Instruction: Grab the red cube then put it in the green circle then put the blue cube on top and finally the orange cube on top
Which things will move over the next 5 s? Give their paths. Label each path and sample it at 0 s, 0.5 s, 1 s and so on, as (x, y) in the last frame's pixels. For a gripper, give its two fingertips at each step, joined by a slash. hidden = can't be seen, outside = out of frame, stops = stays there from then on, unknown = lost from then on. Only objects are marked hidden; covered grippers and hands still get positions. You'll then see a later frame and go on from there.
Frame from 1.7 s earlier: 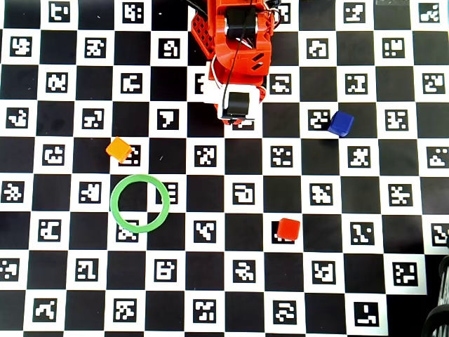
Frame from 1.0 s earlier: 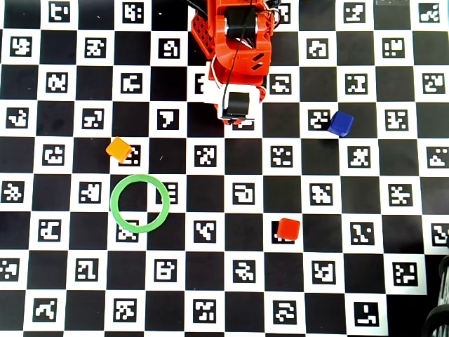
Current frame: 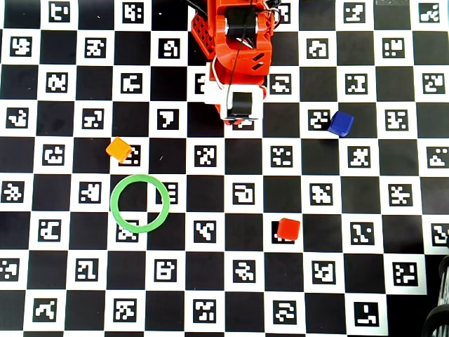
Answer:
red robot gripper: (232, 121)/(232, 124) (262, 130)/(260, 130) (292, 139)/(289, 135) (305, 173)/(303, 159) (308, 223)/(308, 195) (304, 257)/(307, 217) (292, 267)/(296, 218) (288, 262)/(292, 219) (289, 247)/(292, 219) (276, 234)/(279, 215) (243, 224)/(245, 204)

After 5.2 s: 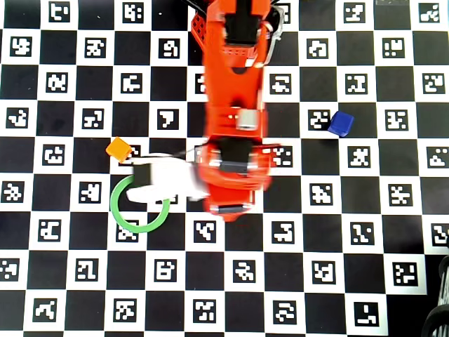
red robot gripper: (229, 220)/(231, 199) (168, 216)/(170, 196) (133, 215)/(134, 195) (136, 215)/(137, 195) (138, 214)/(139, 194) (139, 213)/(140, 193) (139, 220)/(140, 192) (139, 232)/(140, 192) (142, 234)/(144, 190) (166, 230)/(172, 184) (274, 197)/(281, 151)

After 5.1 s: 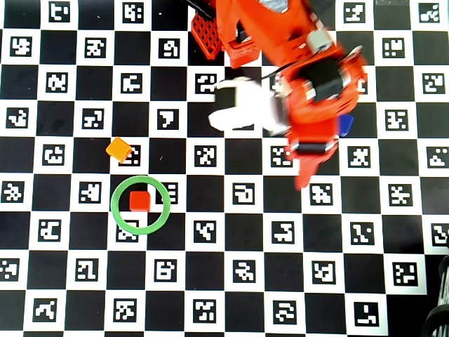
red robot gripper: (300, 189)/(307, 143) (356, 144)/(354, 104) (353, 154)/(353, 105) (351, 160)/(351, 106) (348, 162)/(348, 109) (339, 166)/(345, 112) (336, 168)/(346, 112) (336, 171)/(347, 112) (330, 174)/(346, 114) (327, 174)/(344, 114) (326, 159)/(342, 115)

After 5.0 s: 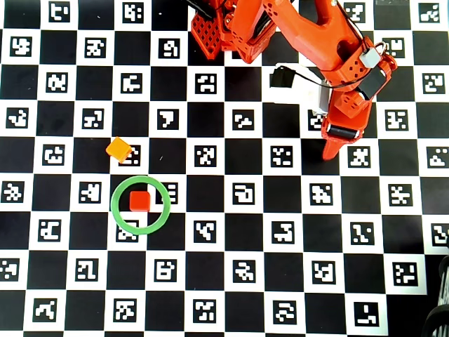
red robot gripper: (326, 159)/(342, 115) (330, 148)/(340, 117) (290, 168)/(297, 143) (248, 185)/(252, 164) (201, 197)/(202, 176) (154, 210)/(153, 188) (138, 215)/(139, 192) (133, 220)/(135, 192) (132, 221)/(135, 191) (130, 225)/(134, 189) (125, 219)/(128, 174)

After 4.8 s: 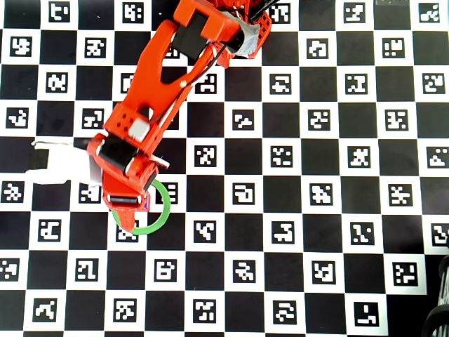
orange cube: hidden hidden (119, 150) (119, 150) (119, 150) (119, 150) (119, 150) (119, 151) (123, 148) (126, 161) hidden
red robot gripper: (129, 232)/(131, 187) (120, 200)/(122, 156) (113, 176)/(115, 132) (115, 179)/(117, 136) (112, 182)/(118, 139) (104, 178)/(122, 139) (98, 171)/(125, 140) (98, 168)/(127, 141) (112, 156)/(130, 141) (115, 175)/(127, 153) (133, 192)/(138, 170)

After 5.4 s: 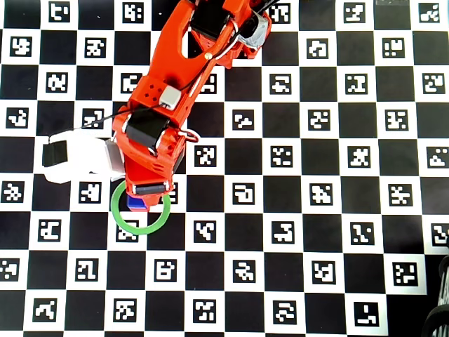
red robot gripper: (152, 204)/(149, 183) (141, 210)/(141, 189) (137, 213)/(138, 190) (132, 214)/(134, 190) (129, 217)/(133, 190) (127, 220)/(131, 189) (125, 224)/(133, 182) (143, 218)/(152, 175) (220, 198)/(218, 179) (231, 169)/(225, 163) (233, 150)/(227, 147)

